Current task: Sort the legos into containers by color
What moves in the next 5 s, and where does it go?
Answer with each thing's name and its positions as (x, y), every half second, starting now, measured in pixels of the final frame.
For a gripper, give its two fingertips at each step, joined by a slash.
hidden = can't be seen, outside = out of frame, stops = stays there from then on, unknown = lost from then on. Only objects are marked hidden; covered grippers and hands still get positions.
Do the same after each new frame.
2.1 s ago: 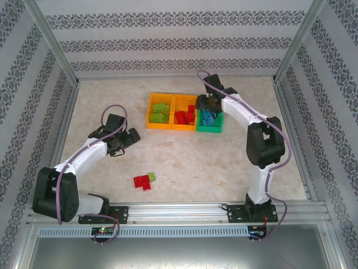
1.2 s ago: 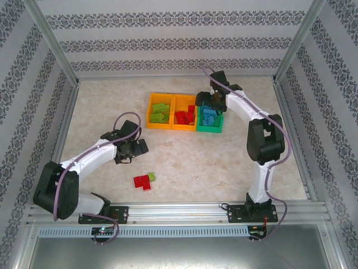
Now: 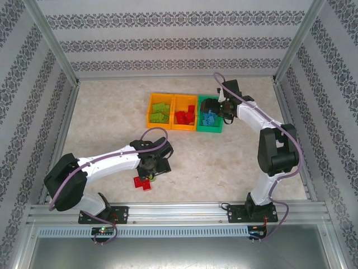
green lego brick: (152, 177) (152, 177) (153, 177) (159, 175) (160, 175) (160, 174) (161, 172) hidden hidden hidden (159, 105)
robot's left gripper: (148, 176)/(165, 171) (149, 178)/(165, 173) (152, 176)/(167, 171) (156, 172)/(171, 168) (153, 175)/(168, 172) (155, 177)/(164, 176) (160, 163)/(166, 163) (156, 120)/(162, 119) (160, 105)/(166, 105) (153, 112)/(169, 110) (129, 154)/(149, 149)
robot's right gripper: (203, 109)/(219, 113) (205, 109)/(220, 114) (207, 108)/(223, 114) (209, 109)/(224, 114) (210, 110)/(225, 115) (214, 109)/(229, 115) (215, 111)/(230, 117) (216, 114)/(231, 121) (217, 118)/(233, 124) (217, 120)/(233, 126) (214, 123)/(228, 129)

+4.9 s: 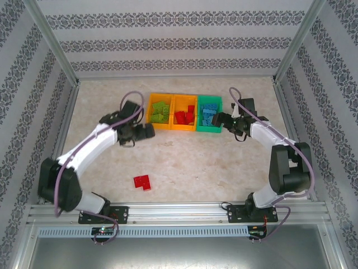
long red lego brick: (146, 183) (146, 183) (146, 183) (151, 181) (166, 167) (174, 158) (174, 156) (174, 156) (178, 155) (182, 155) (185, 155)
short red lego brick: (138, 182) (138, 182) (138, 182) (143, 180) (158, 166) hidden hidden hidden hidden hidden (168, 153)
robot's left gripper: (131, 139)/(151, 134) (121, 186)/(141, 178) (132, 183)/(151, 177) (142, 181)/(156, 178) (156, 168)/(169, 167) (164, 153)/(177, 153) (158, 155)/(177, 155) (152, 156)/(172, 156) (158, 156)/(176, 156) (164, 156)/(183, 156) (151, 153)/(171, 152)
robot's right gripper: (215, 122)/(229, 128) (211, 121)/(225, 126) (211, 121)/(225, 127) (211, 121)/(225, 127) (218, 118)/(232, 125) (222, 120)/(236, 127) (223, 120)/(237, 127) (223, 119)/(237, 127) (223, 119)/(237, 127) (221, 124)/(235, 130) (195, 139)/(211, 144)

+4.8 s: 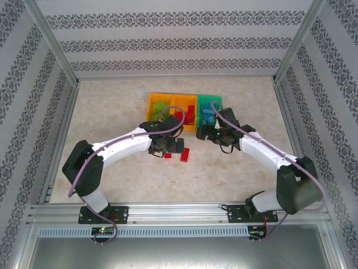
long red lego brick: (185, 155) (185, 155) (186, 155) (196, 141) (190, 112) (186, 108) stops
short red lego brick: (168, 153) (168, 153) (168, 153) (168, 153) (168, 153) (168, 153) (169, 153) (171, 153) (179, 130) (189, 104) (190, 102)
robot's left gripper: (158, 149)/(178, 149) (144, 158)/(164, 157) (146, 155)/(166, 154) (152, 153)/(171, 152) (158, 152)/(176, 151) (163, 152)/(176, 151) (166, 152)/(176, 152) (170, 152)/(175, 152) (185, 119)/(190, 119) (184, 100)/(194, 99) (172, 102)/(191, 102)
robot's right gripper: (200, 134)/(216, 138) (183, 151)/(199, 154) (183, 153)/(195, 154) (194, 140)/(199, 141) (189, 106)/(196, 108) (184, 101)/(197, 107) (211, 110)/(224, 118) (229, 125)/(242, 135) (228, 126)/(241, 135) (228, 124)/(243, 132) (235, 123)/(255, 125)

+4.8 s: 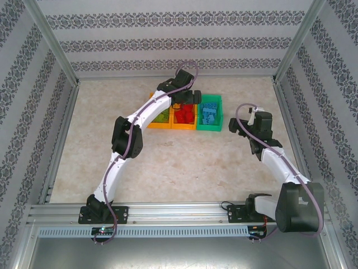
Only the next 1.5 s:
robot's left gripper: (178, 100)/(196, 99) (155, 102)/(175, 105) (109, 122)/(131, 124) (107, 128)/(127, 129)

